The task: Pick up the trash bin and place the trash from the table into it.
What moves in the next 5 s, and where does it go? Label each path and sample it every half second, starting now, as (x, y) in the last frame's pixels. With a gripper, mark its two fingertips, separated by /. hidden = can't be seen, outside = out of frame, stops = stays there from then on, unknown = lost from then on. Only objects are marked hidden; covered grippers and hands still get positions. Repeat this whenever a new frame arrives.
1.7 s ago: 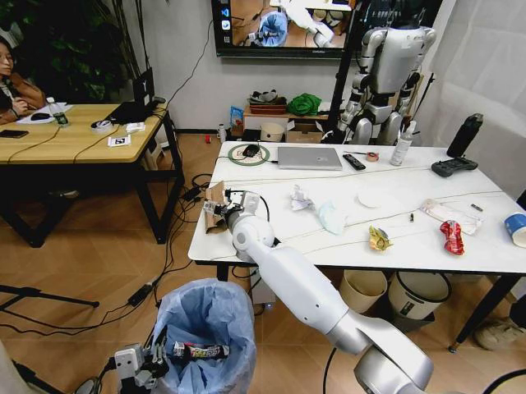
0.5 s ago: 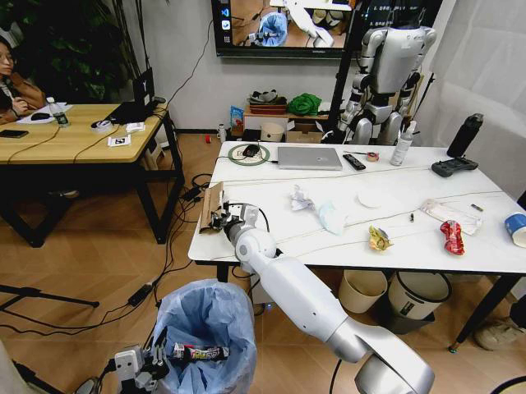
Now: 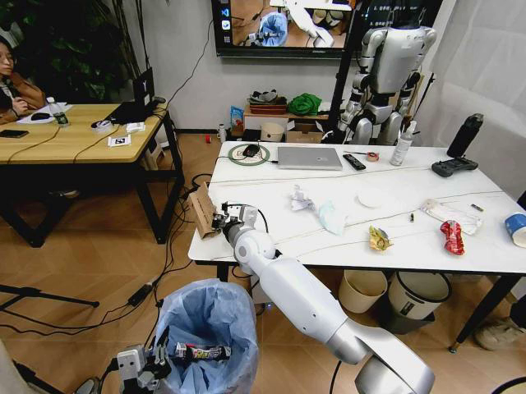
trash bin with blue liner: (206, 341) (212, 340) (214, 340) (208, 337) (203, 334) (203, 332) (208, 333) (218, 337) (223, 339) stops
brown cardboard piece: (203, 210) (218, 194) (215, 216) (201, 269) (196, 295) (201, 305) (213, 326) (222, 331) (227, 335) stops
black printed wrapper: (204, 352) (208, 352) (210, 350) (205, 345) (200, 341) (200, 340) (206, 343) (215, 349) (220, 352) stops
robot's left gripper: (165, 330)/(166, 329) (171, 327)/(171, 326) (177, 324)/(178, 324) (170, 322)/(170, 322) (161, 319)/(161, 319) (163, 317)/(164, 317) (168, 317)/(169, 317) (180, 321)/(181, 321) (185, 325)/(186, 325) stops
robot's right gripper: (216, 215)/(216, 215) (231, 193)/(231, 193) (246, 240)/(246, 240) (223, 292)/(223, 292) (229, 311)/(229, 311) (228, 314)/(227, 316) (237, 305)/(221, 319) (290, 224)/(264, 232) (336, 196)/(311, 198) (326, 193)/(301, 197) (316, 194)/(293, 199)

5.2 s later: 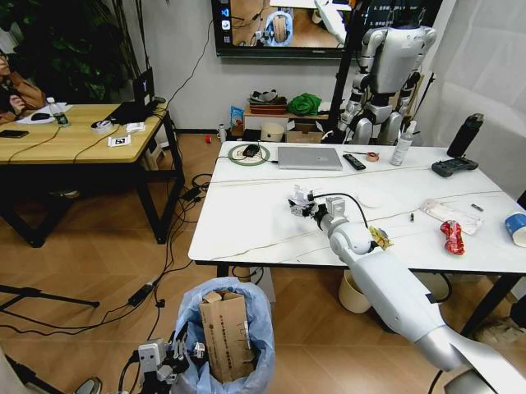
crumpled white paper: (302, 199) (302, 199) (304, 198) (287, 214) (256, 243) (233, 273) (237, 307) (242, 342) (245, 355) stops
robot's left gripper: (184, 325)/(184, 325) (185, 326)/(185, 325) (184, 325)/(185, 325) (185, 325)/(186, 325) (186, 322)/(186, 322) (183, 320)/(184, 320) (185, 320)/(186, 320) (191, 323)/(192, 323) stops
robot's right gripper: (315, 196)/(292, 201) (317, 196)/(301, 199) (309, 200)/(306, 200) (309, 196)/(309, 196) (289, 207)/(289, 207) (247, 289)/(247, 290) (239, 323)/(237, 327) (260, 307)/(245, 331) (349, 209)/(322, 213) (356, 214)/(332, 210) (354, 221)/(332, 216)

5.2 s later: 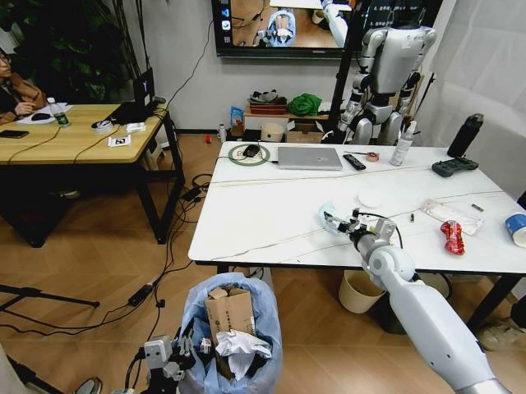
light blue face mask: (332, 218) (328, 219) (324, 221) (322, 221) (295, 229) (229, 274) (224, 300) (221, 318) (226, 322) (230, 320) (232, 318)
robot's right gripper: (349, 220)/(327, 214) (336, 216)/(320, 211) (330, 215)/(325, 214) (332, 217)/(332, 217) (307, 214)/(307, 214) (225, 273)/(225, 273) (221, 299)/(221, 300) (238, 290)/(225, 306) (302, 223)/(277, 233) (378, 223)/(350, 224) (404, 235)/(375, 229)

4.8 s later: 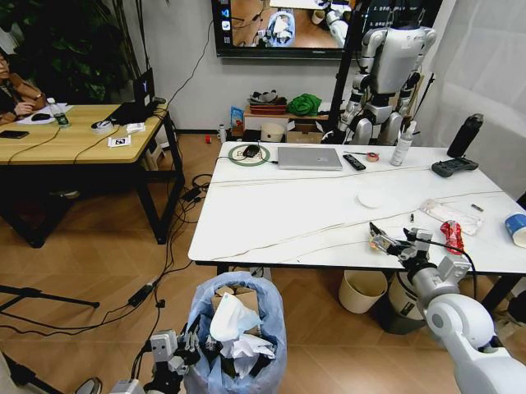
light blue face mask: (233, 318) (231, 318) (229, 316) (230, 317) (230, 318) (231, 320) (231, 322) (234, 323) (238, 327) (242, 331) (245, 333)
yellow snack wrapper: (380, 239) (380, 239) (380, 239) (380, 239) (380, 239) (332, 252) (273, 269) (241, 309) (238, 320) (239, 322) (244, 329)
robot's right gripper: (402, 229)/(373, 225) (405, 239)/(377, 234) (403, 243)/(377, 238) (389, 243)/(376, 240) (382, 243)/(382, 243) (382, 237)/(382, 237) (293, 250)/(293, 250) (243, 306)/(243, 306) (247, 323)/(247, 324) (246, 318)/(246, 318) (255, 332)/(255, 332)

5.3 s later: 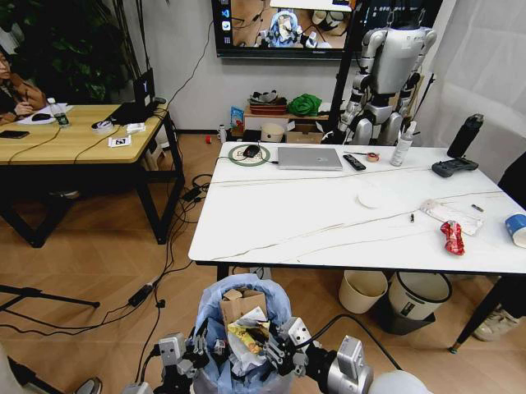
robot's right gripper: (257, 327)/(252, 333) (267, 312)/(246, 335) (291, 263)/(262, 284) (350, 224)/(320, 229) (400, 256)/(369, 251) (406, 276)/(375, 269) (401, 279)/(371, 271) stops

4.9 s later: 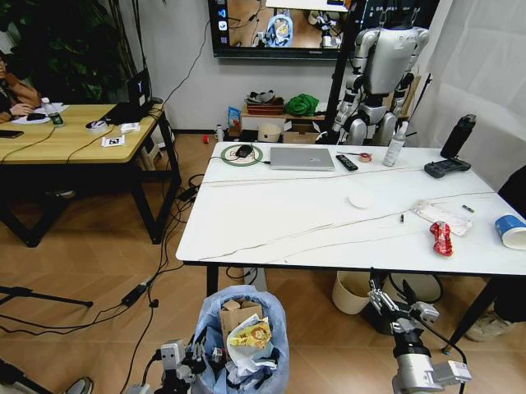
trash bin with blue liner: (240, 345) (240, 344) (241, 344) (242, 344) (245, 345) (239, 347) (233, 349) (228, 345) (226, 343) stops
brown cardboard piece: (242, 341) (243, 341) (243, 341) (245, 341) (246, 342) (241, 345) (235, 348) (230, 343) (227, 340) stops
crumpled white paper: (251, 366) (251, 366) (251, 366) (253, 366) (254, 367) (250, 371) (243, 375) (239, 369) (237, 365) stops
light blue face mask: (245, 340) (245, 340) (246, 340) (248, 340) (249, 340) (245, 342) (240, 345) (236, 339) (234, 336) stops
yellow snack wrapper: (251, 335) (252, 335) (252, 335) (254, 335) (255, 334) (250, 336) (245, 339) (240, 334) (237, 331) stops
black printed wrapper: (238, 356) (239, 356) (239, 356) (240, 356) (241, 357) (237, 360) (230, 364) (226, 360) (223, 356) stops
robot's left gripper: (203, 330)/(204, 329) (203, 330)/(204, 330) (204, 330)/(205, 329) (206, 329)/(206, 329) (207, 329)/(207, 329) (206, 332)/(206, 332) (195, 337)/(196, 337) (189, 334)/(189, 334) (186, 330)/(186, 330) stops
robot's right gripper: (402, 281)/(374, 272) (402, 283)/(375, 274) (403, 283)/(375, 273) (402, 282)/(375, 273) (403, 281)/(375, 272) (416, 255)/(384, 251) (394, 217)/(366, 216) (341, 193)/(317, 196) (317, 190)/(294, 196) (298, 198)/(277, 203) (305, 197)/(284, 202)

